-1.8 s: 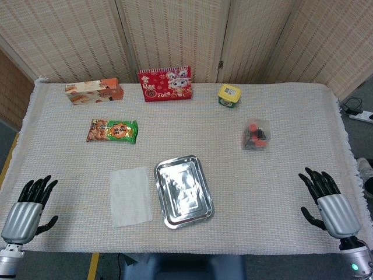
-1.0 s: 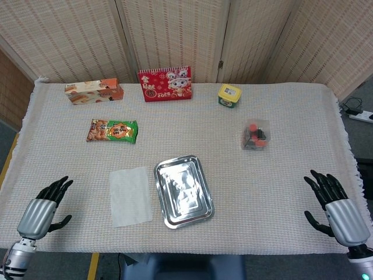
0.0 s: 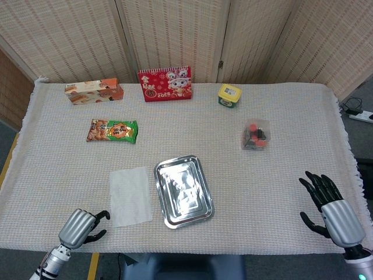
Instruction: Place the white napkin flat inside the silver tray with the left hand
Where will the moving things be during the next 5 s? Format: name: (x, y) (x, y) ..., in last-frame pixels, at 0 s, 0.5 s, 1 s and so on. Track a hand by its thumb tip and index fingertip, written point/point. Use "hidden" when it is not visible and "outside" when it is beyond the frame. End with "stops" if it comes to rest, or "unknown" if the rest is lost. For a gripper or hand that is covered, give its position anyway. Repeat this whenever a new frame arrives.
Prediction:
white napkin: (131, 197) (131, 197) (131, 197) (131, 196) (131, 194) (128, 187) (125, 179) (131, 174) (160, 175) (177, 181) (178, 189)
left hand: (105, 231)/(108, 218) (113, 232)/(116, 219) (119, 229)/(122, 216) (118, 227)/(122, 217) (119, 223)/(122, 215) (114, 211)/(117, 204) (120, 197)/(124, 189) (139, 187)/(144, 179) (165, 186)/(171, 179) (175, 199)/(181, 188) (174, 215)/(180, 201)
right hand: (301, 213)/(300, 179) (302, 211)/(301, 177) (302, 212)/(302, 178) (301, 213)/(300, 179) (301, 213)/(299, 179) (303, 212)/(302, 178) (306, 211)/(306, 177) (311, 210)/(313, 175) (323, 208)/(330, 171) (329, 209)/(340, 171) (348, 204)/(361, 168)

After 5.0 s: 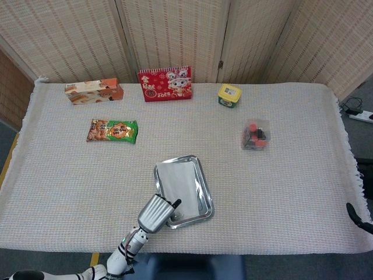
left hand: (174, 215)/(180, 201) (169, 220)/(180, 199) (169, 221)/(182, 189) (170, 218)/(185, 183) (173, 220)/(191, 189) (168, 223)/(185, 196) (155, 220)/(168, 201) (154, 222)/(167, 203) (158, 224)/(174, 206) (160, 222)/(175, 204) (161, 218)/(175, 201)

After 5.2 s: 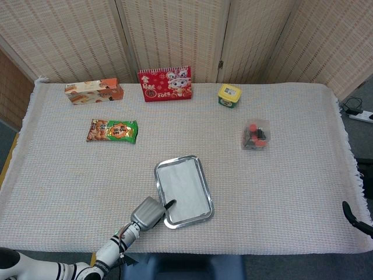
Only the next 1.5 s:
left hand: (161, 218)/(175, 201) (161, 217)/(178, 196) (135, 203)/(149, 177) (75, 207)/(71, 173)
right hand: (344, 202)/(360, 169) (346, 204)/(361, 170) (337, 205)/(358, 170) (311, 208)/(319, 173)

